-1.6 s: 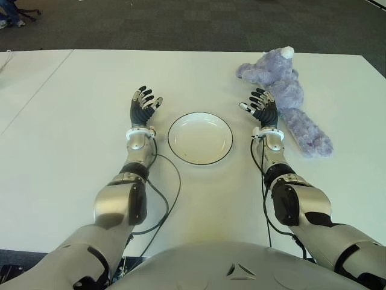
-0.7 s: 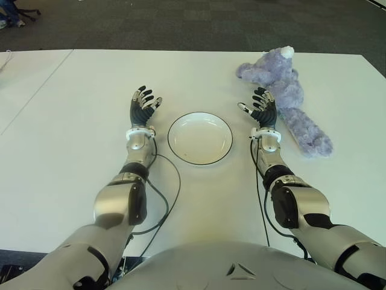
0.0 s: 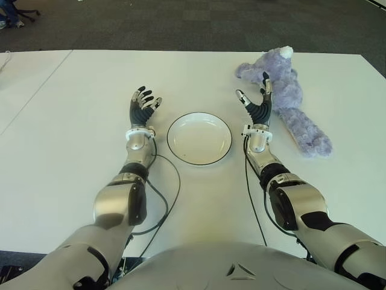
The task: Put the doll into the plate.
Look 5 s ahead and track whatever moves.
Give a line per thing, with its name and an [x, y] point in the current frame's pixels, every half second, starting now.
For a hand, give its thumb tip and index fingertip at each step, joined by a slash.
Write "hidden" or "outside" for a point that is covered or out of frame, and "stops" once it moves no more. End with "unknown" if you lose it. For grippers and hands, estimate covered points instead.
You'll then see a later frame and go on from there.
purple plush bunny doll: [285, 95] [285, 95] [286, 94] [286, 94] [287, 94] [288, 95] [290, 94] [293, 94] [296, 95] [299, 96] [300, 97]
right robot hand: [237, 91]/[265, 72] [235, 92]/[261, 71] [233, 92]/[257, 69] [242, 87]/[264, 63] [256, 88]/[276, 62] [266, 91]/[286, 63] [273, 90]/[292, 61] [280, 93]/[298, 67] [284, 101]/[303, 78] [286, 103]/[305, 82] [287, 103]/[307, 85]

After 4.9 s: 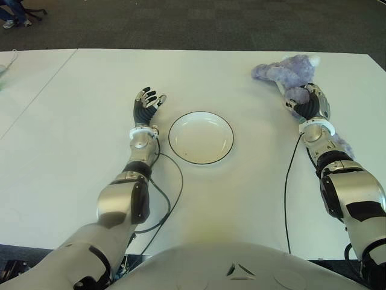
purple plush bunny doll: [300, 97] [301, 97] [301, 97] [301, 96] [292, 93] [284, 90] [270, 88] [263, 93] stops
right robot hand: [286, 103]/[306, 85] [288, 103]/[308, 85] [289, 102]/[309, 86] [290, 99]/[310, 86] [288, 94]/[303, 81] [286, 89]/[296, 77] [279, 82]/[282, 69] [279, 78]/[279, 59] [277, 77]/[276, 59] [277, 77]/[274, 60] [260, 86]/[262, 69]

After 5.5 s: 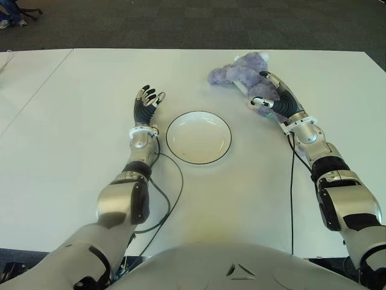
purple plush bunny doll: [261, 94] [262, 93] [263, 93] [265, 91] [265, 89] [268, 86] [273, 82] [276, 81] [282, 79] [285, 78] [288, 78]
right robot hand: [252, 101]/[260, 73] [252, 101]/[261, 77] [253, 103]/[262, 78] [254, 104]/[265, 79] [256, 104]/[268, 79] [260, 105]/[273, 80] [266, 106]/[279, 82] [271, 107]/[285, 83] [276, 109]/[292, 85] [278, 109]/[298, 85] [280, 109]/[303, 85]

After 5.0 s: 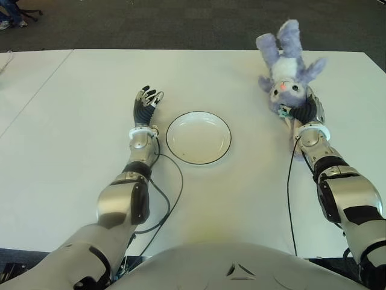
purple plush bunny doll: [288, 78] [271, 77] [262, 72] [257, 64] [250, 65] [233, 71] [215, 85] [197, 107] [186, 124] [183, 121] [183, 121]
right robot hand: [280, 109]/[303, 85] [271, 108]/[293, 79] [265, 107]/[286, 74] [264, 103]/[282, 66] [259, 106]/[276, 65] [251, 115]/[265, 71] [241, 127]/[248, 83] [230, 143]/[230, 102] [222, 153]/[217, 115] [218, 152]/[215, 115] [217, 152]/[215, 115]

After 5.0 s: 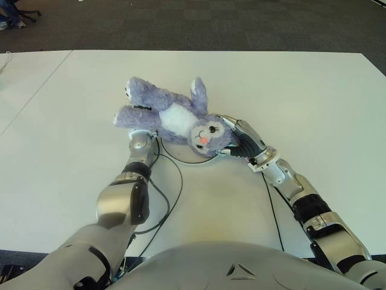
purple plush bunny doll: [183, 121] [184, 119] [184, 117] [190, 113] [200, 105] [206, 104] [205, 107] stops
white plate with dark rim: [193, 137] [193, 137] [192, 136] [194, 135] [201, 131] [206, 128] stops
right robot hand: [217, 152]/[215, 115] [215, 151]/[215, 113] [213, 149]/[214, 110] [219, 141]/[219, 102] [232, 124]/[234, 94] [249, 107]/[252, 88] [258, 101]/[260, 86] [264, 97]/[266, 86] [268, 98]/[272, 88] [287, 93]/[295, 84] [294, 92]/[305, 85]

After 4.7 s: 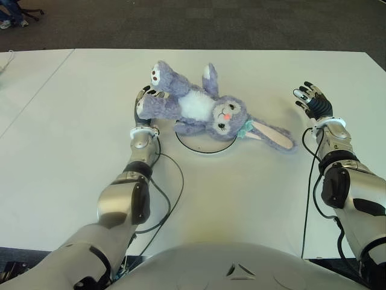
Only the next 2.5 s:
purple plush bunny doll: [204, 109] [204, 109] [202, 109] [199, 109] [196, 109] [195, 109]
right robot hand: [294, 91]/[305, 83] [294, 92]/[306, 87] [285, 94]/[298, 88] [275, 97]/[288, 89] [267, 98]/[281, 88] [265, 98]/[278, 89]

